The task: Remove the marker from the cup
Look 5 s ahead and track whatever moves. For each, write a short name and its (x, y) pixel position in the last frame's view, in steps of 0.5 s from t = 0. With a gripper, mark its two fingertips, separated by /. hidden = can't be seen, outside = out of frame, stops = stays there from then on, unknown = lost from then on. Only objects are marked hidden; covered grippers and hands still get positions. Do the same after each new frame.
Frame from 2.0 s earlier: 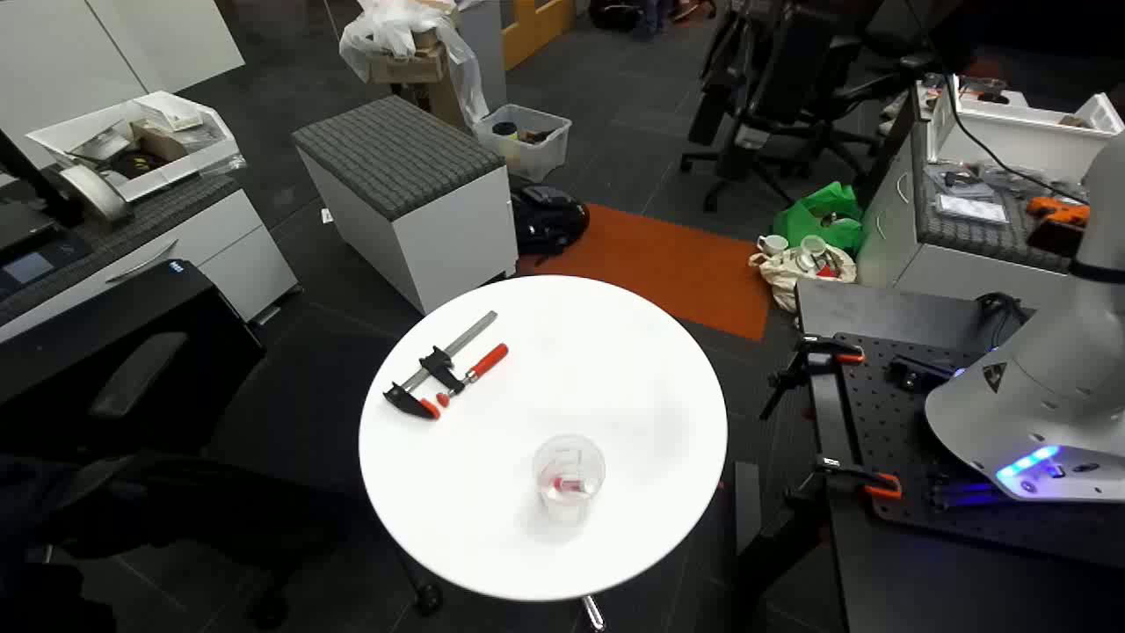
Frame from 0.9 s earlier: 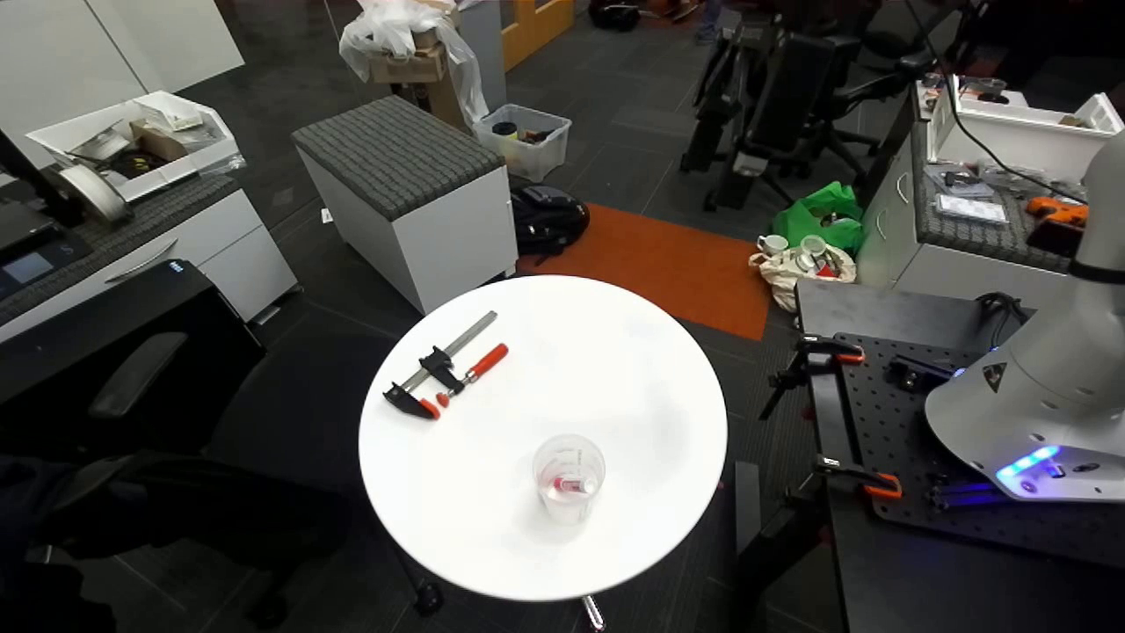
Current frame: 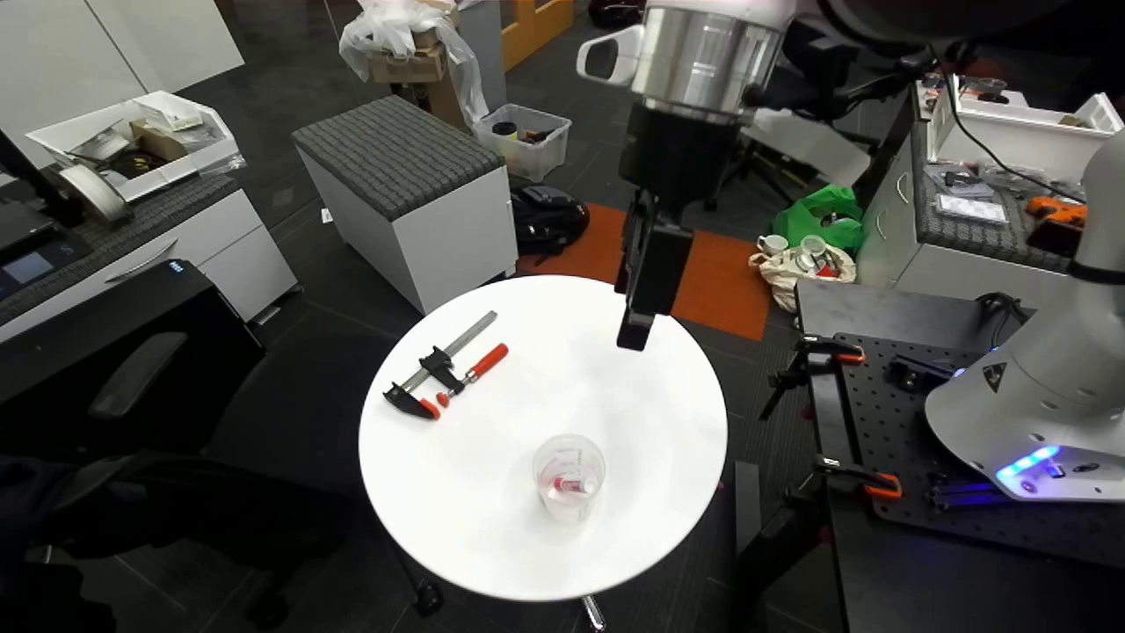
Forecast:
gripper: (621, 292)/(627, 342) (622, 367)/(615, 429) (619, 394)/(599, 458) (608, 399)/(579, 460) (595, 400)/(562, 458) (588, 404)/(555, 462) (588, 404)/(555, 462) (589, 405)/(555, 463) (593, 423)/(564, 470) (595, 435)/(564, 481) (581, 444)/(554, 482)

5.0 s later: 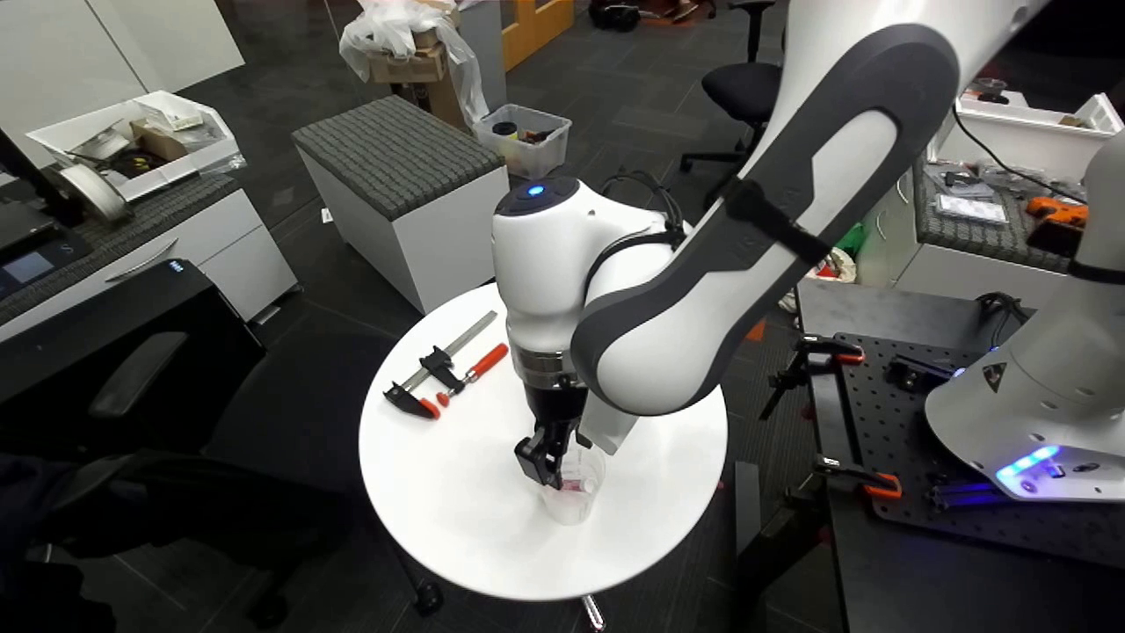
gripper: (581, 444)/(554, 482) (569, 452)/(547, 481) (566, 455)/(547, 480) (567, 458)/(549, 481) (566, 459)/(547, 480) (566, 459)/(546, 482) (567, 464)/(548, 487) (577, 466)/(557, 490) stops

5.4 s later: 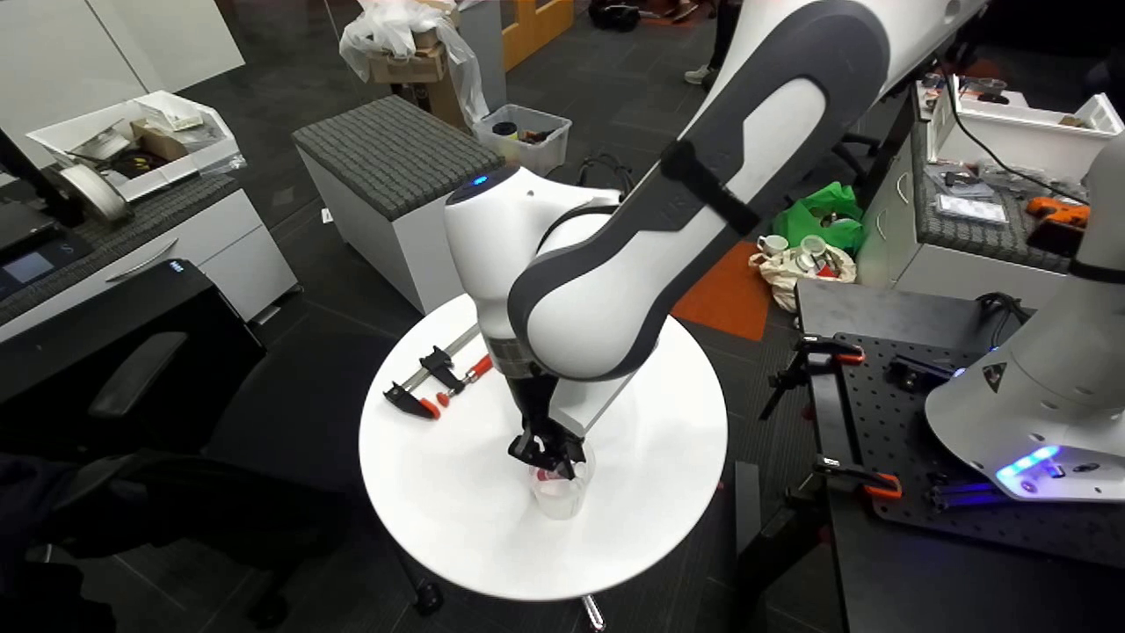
red marker: (556, 473) (562, 439) (569, 406) (573, 376) (573, 353) (566, 350) hidden hidden hidden hidden hidden
gripper: (574, 462)/(566, 473) (597, 442)/(587, 453) (607, 409)/(598, 420) (588, 361)/(578, 370) (586, 349)/(577, 356) (591, 347)/(581, 353) (580, 350)/(569, 354) (578, 356)/(555, 366) (585, 349)/(538, 368) (578, 339)/(528, 358) (575, 336)/(521, 359)

